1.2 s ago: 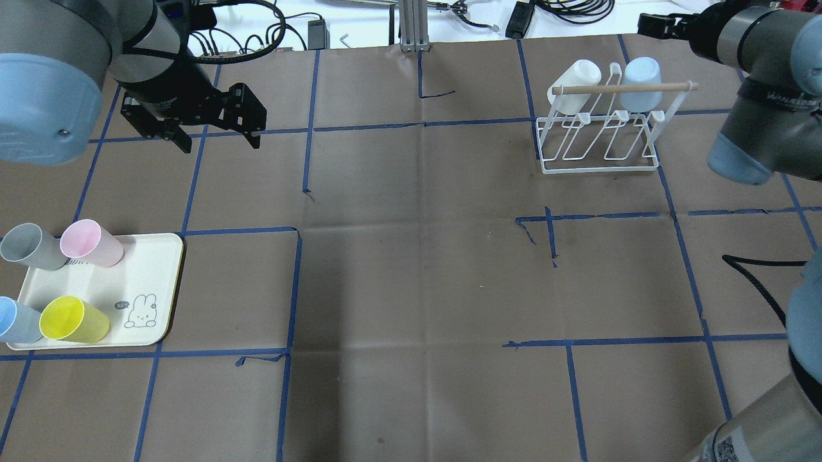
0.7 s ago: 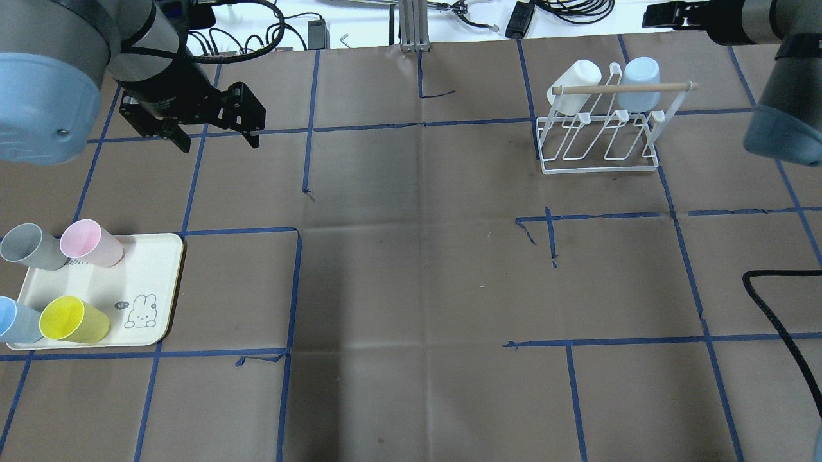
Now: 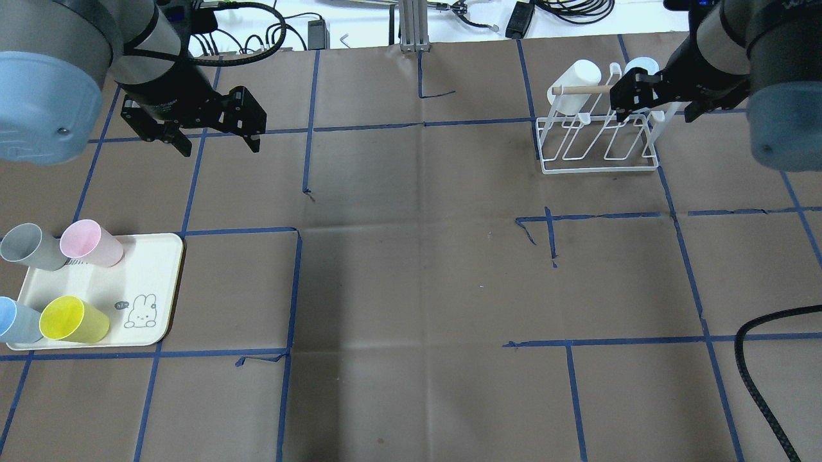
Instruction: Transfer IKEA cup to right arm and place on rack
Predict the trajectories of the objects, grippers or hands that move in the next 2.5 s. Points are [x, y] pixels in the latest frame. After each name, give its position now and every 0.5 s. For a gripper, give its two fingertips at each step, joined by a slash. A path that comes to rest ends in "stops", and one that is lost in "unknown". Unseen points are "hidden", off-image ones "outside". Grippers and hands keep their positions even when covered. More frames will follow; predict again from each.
robot's right gripper: [620, 116]/[683, 116] [589, 139]/[654, 141] [550, 158]/[615, 156] [546, 166]/[610, 163] stops

